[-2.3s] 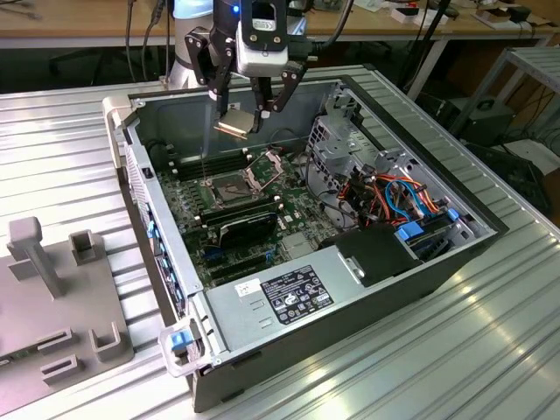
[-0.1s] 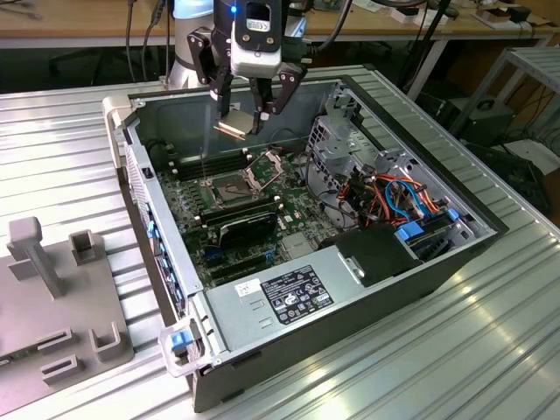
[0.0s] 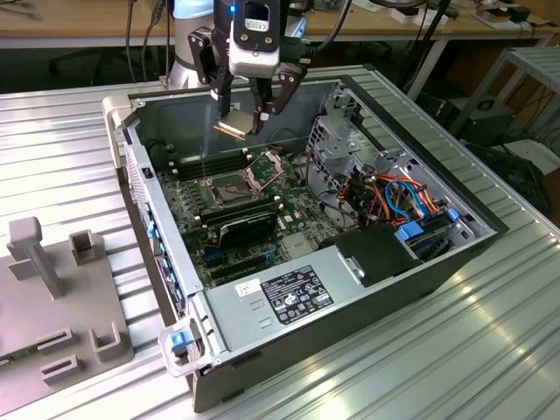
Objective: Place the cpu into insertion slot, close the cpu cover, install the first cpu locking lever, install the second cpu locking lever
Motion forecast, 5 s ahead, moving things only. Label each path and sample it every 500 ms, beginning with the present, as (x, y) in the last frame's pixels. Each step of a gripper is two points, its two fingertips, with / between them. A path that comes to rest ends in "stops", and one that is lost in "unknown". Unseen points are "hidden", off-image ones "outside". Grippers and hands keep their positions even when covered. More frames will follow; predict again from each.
gripper: (256, 130)/(227, 117) (255, 132)/(229, 117) (254, 134)/(230, 117) (254, 134)/(231, 117) (256, 132)/(234, 114) (259, 129)/(237, 111) (261, 128)/(240, 111) (261, 129)/(241, 111) stops

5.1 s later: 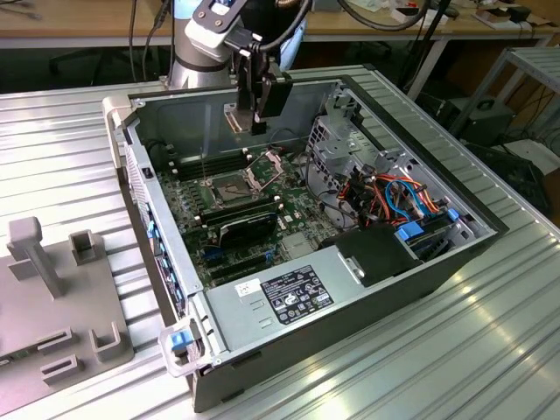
square silver CPU chip: (247, 120) (247, 120) (247, 120) (247, 120) (247, 120) (247, 120) (246, 119) (246, 119) (244, 116) (240, 109) (237, 105)
gripper: (258, 132)/(245, 112) (256, 132)/(247, 112) (256, 133)/(247, 112) (256, 133)/(247, 112) (256, 133)/(247, 112) (256, 133)/(247, 112) (256, 132)/(248, 112) (256, 134)/(246, 114) (253, 127)/(242, 108) (248, 120)/(237, 102) (246, 117)/(235, 99)

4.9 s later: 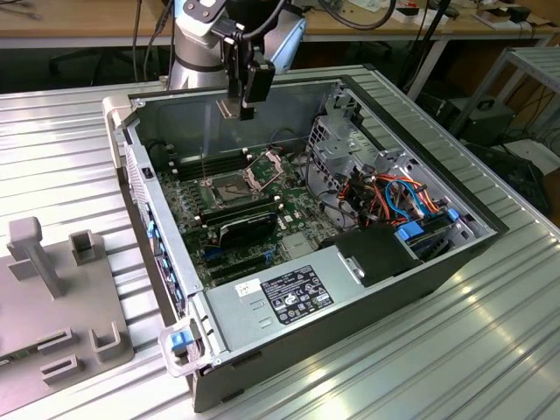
square silver CPU chip: (237, 106) (235, 104) (233, 102) (233, 102) (233, 102) (232, 102) (232, 102) (232, 102) (232, 104) (232, 110) (232, 117)
gripper: (246, 117)/(236, 99) (244, 115)/(233, 97) (242, 112)/(231, 95) (241, 112)/(231, 94) (241, 112)/(231, 94) (241, 112)/(231, 94) (241, 112)/(231, 95) (241, 112)/(230, 95) (239, 116)/(229, 99) (240, 121)/(229, 104) (241, 127)/(231, 110)

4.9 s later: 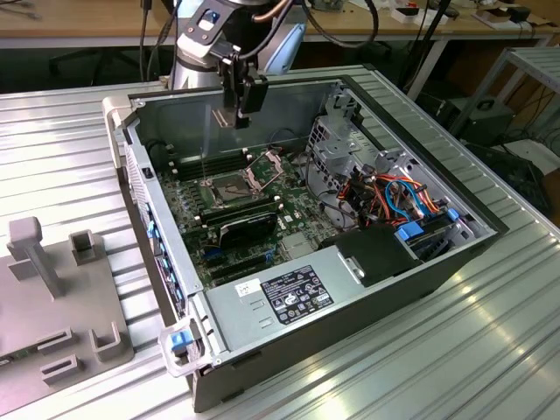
square silver CPU chip: (232, 115) (232, 124) (232, 129) (232, 131) (232, 132) (232, 134) (232, 136) (232, 140) (232, 145) (232, 150) (232, 155)
gripper: (241, 126)/(231, 108) (241, 133)/(230, 116) (241, 140)/(230, 123) (241, 143)/(230, 126) (241, 144)/(230, 127) (241, 144)/(230, 127) (241, 144)/(230, 127) (241, 146)/(230, 129) (241, 152)/(230, 135) (242, 159)/(231, 142) (241, 163)/(231, 146)

